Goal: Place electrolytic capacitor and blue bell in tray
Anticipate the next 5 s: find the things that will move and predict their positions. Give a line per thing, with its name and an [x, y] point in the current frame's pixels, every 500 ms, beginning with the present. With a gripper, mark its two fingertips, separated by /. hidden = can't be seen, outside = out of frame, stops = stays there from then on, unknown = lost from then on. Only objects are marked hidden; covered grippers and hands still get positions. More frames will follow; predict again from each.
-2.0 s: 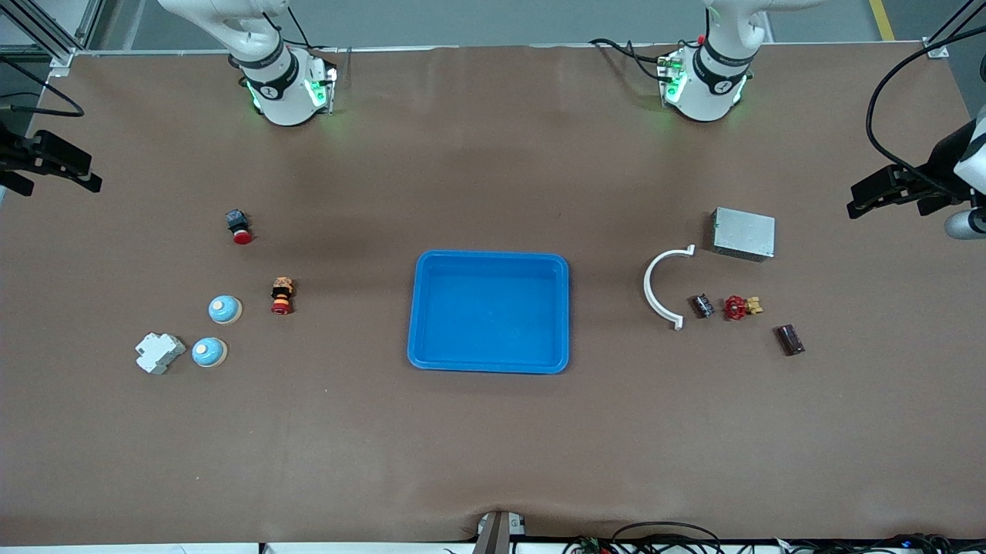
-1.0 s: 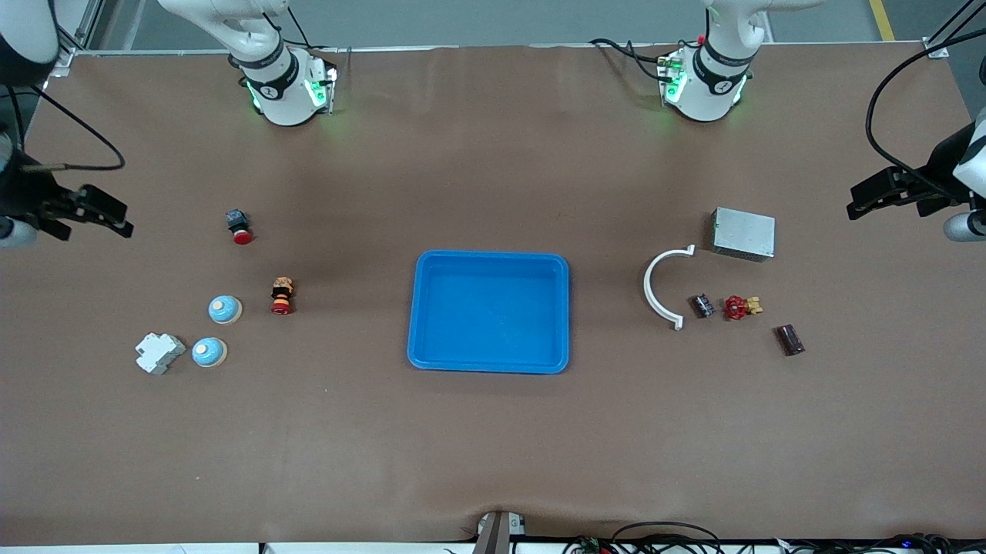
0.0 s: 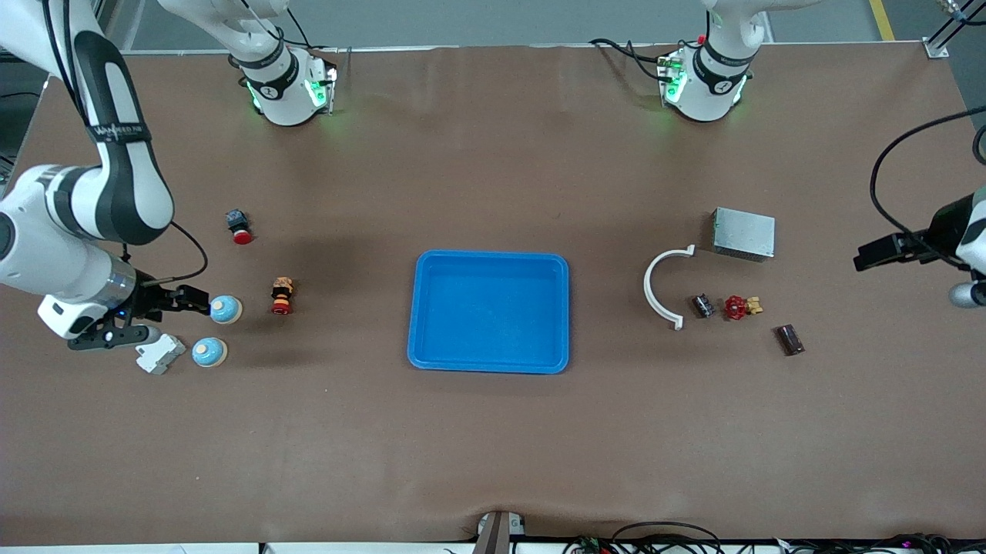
dark brown electrolytic capacitor: [789, 339] [789, 339] [789, 339] [789, 339] [789, 339] [789, 339] [789, 339] [788, 340] [791, 344] [793, 341] [754, 330]
robot's left gripper: [858, 267]/[916, 260] [846, 313]/[896, 303] [833, 331]/[878, 320] [811, 344]/[851, 330] [794, 353]/[827, 333] [779, 353]/[812, 333] [773, 351]/[805, 331] [778, 347]/[794, 337] [782, 348]/[792, 340] [795, 343]/[806, 335] [748, 329]/[759, 319]
robot's right gripper: [162, 318]/[207, 311] [176, 339]/[217, 328] [188, 365]/[228, 347] [183, 369]/[220, 345] [182, 359]/[217, 336] [190, 356]/[224, 334] [196, 357]/[230, 335] [196, 360]/[230, 338] [195, 360]/[229, 338] [196, 358]/[227, 338] [201, 354]/[224, 337]

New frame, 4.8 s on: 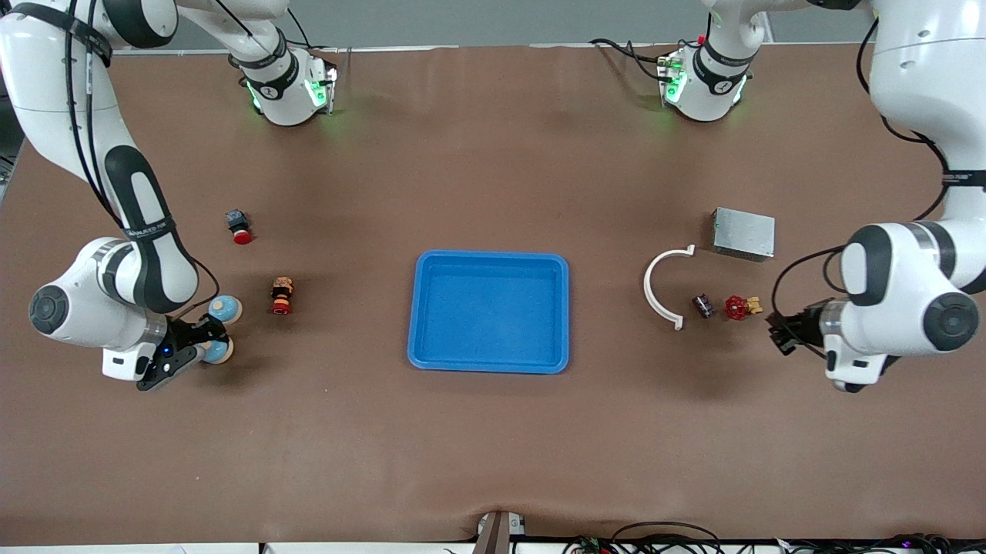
blue bell: [217, 349] [222, 330] [242, 308] [309, 281] [369, 277] [408, 281] [436, 279] [455, 279] stops
dark brown electrolytic capacitor: [783, 334] [695, 322] [610, 308] [545, 291] [532, 291] [532, 296] [532, 296] [531, 296] [530, 297] [538, 290] [542, 286]
robot's left gripper: [775, 333]/[786, 324] [692, 321]/[702, 309] [602, 296]/[611, 284] [545, 288]/[553, 277] [532, 289]/[540, 278] [537, 292]/[545, 282] [538, 292]/[546, 282] [537, 292]/[545, 281] [529, 300]/[550, 274] [538, 298]/[565, 267] [590, 291]/[626, 262]
robot's right gripper: [201, 355]/[224, 339] [197, 342]/[220, 329] [222, 306]/[251, 303] [295, 272]/[324, 276] [357, 269]/[384, 277] [396, 276]/[421, 286] [427, 270]/[449, 282] [449, 269]/[470, 281] stops

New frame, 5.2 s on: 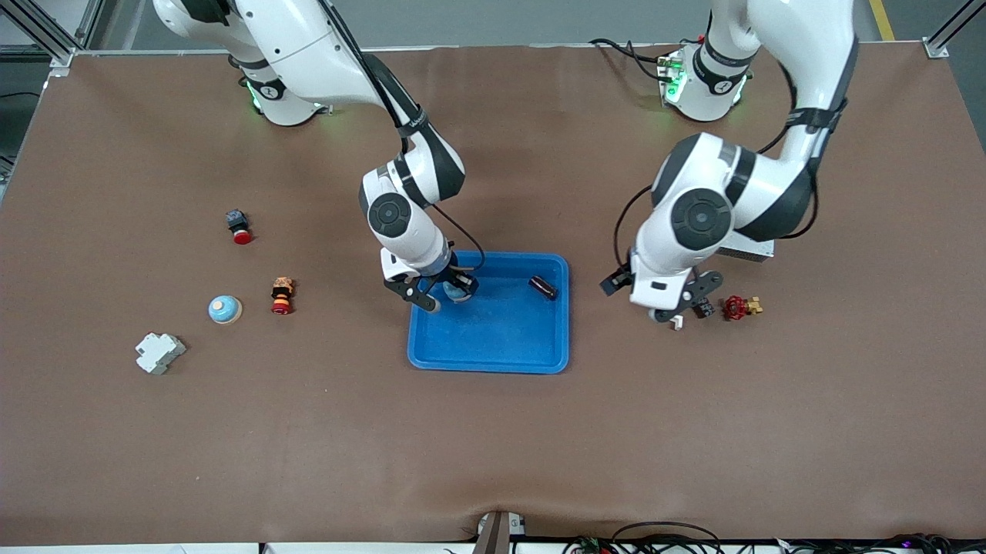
small black electrolytic capacitor: [703, 306] [703, 306] [703, 306] [703, 306] [703, 306] [701, 308] [699, 309] [697, 310] [697, 312] [702, 316] [686, 322]
robot's left gripper: [614, 285]/[651, 260] [678, 288]/[721, 270] [708, 300]/[750, 287] [704, 304]/[744, 291] [691, 316]/[727, 300] [687, 318]/[720, 299] [684, 316]/[716, 297] [689, 314]/[710, 301] [692, 312]/[704, 305] [699, 315]/[711, 307] [685, 318]/[697, 307]
robot's right gripper: [448, 278]/[470, 289] [448, 278]/[470, 290] [444, 275]/[475, 291] [447, 272]/[481, 287] [411, 281]/[451, 291] [313, 312]/[360, 310] [200, 310]/[247, 300] [172, 301]/[212, 288] [182, 302]/[221, 289] [181, 308]/[221, 294] [189, 309]/[228, 297]

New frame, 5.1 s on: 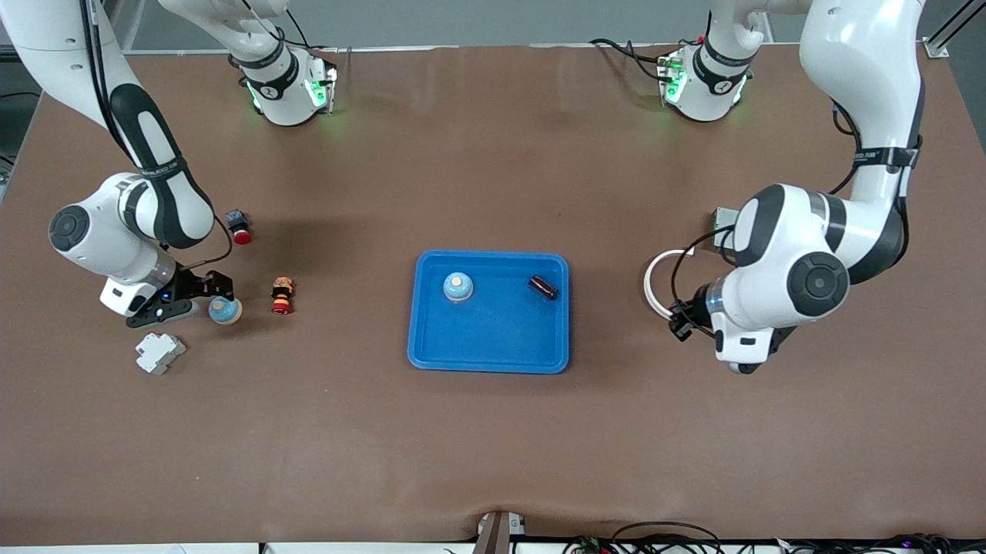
blue bell: [225, 309] [225, 309] [225, 309] [225, 309] [226, 310] [226, 311] [234, 321] [287, 309] [337, 307] [386, 305] [430, 305]
small black electrolytic capacitor: [681, 323] [613, 323] [577, 331] [546, 329] [537, 330] [536, 334] [536, 336] [538, 335] [539, 332] stops
robot's left gripper: [675, 320]/[687, 308] [610, 314]/[620, 301] [572, 325]/[580, 311] [541, 327]/[547, 313] [533, 326]/[540, 313] [535, 331]/[542, 318] [536, 332]/[542, 320] [534, 338]/[546, 314] [536, 346]/[555, 311] [569, 328]/[596, 294] [631, 312]/[668, 282]
robot's right gripper: [191, 309]/[230, 298] [195, 309]/[233, 297] [198, 308]/[235, 297] [200, 309]/[238, 297] [208, 309]/[235, 300] [211, 309]/[235, 301] [217, 320]/[242, 313] [273, 302]/[299, 301] [344, 276]/[370, 280] [395, 272]/[420, 281] [423, 295]/[448, 305]

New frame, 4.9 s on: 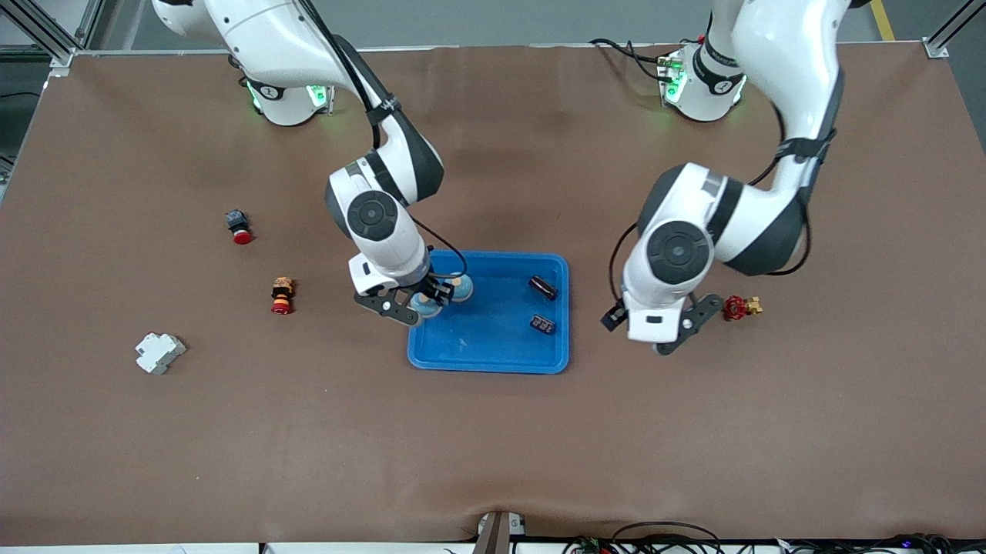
blue bell: [427, 303] [444, 315] [453, 326] stops
robot's left gripper: [618, 317]/[653, 286] [696, 282]/[740, 259] [765, 244]/[814, 232] [792, 235]/[843, 227] [816, 236]/[873, 230] [835, 239]/[897, 234] stops
robot's right gripper: [416, 291]/[441, 301] [435, 303]/[459, 313] [445, 314]/[468, 325] [446, 317]/[469, 328] [445, 318]/[468, 328] [444, 318]/[468, 329] [444, 319]/[467, 329] [441, 318]/[469, 329] [436, 315]/[472, 330] [416, 308]/[456, 319] [341, 323]/[388, 326]

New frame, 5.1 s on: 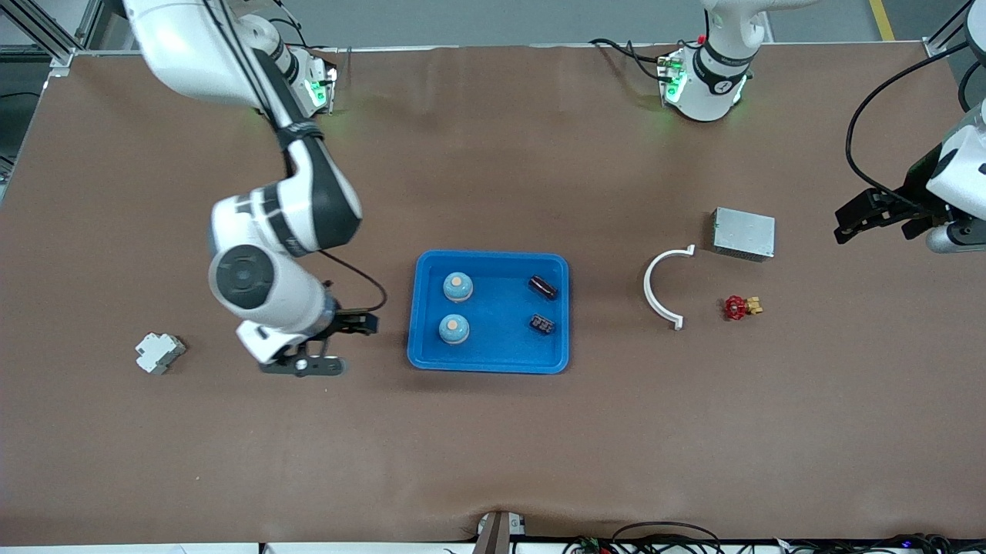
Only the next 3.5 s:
robot's right gripper: [320, 328]/[368, 329] [214, 325]/[265, 323] [102, 310]/[158, 303] [35, 277]/[98, 273] [22, 245]/[85, 242] [6, 227]/[72, 224] [13, 217]/[76, 218] [17, 210]/[76, 212]

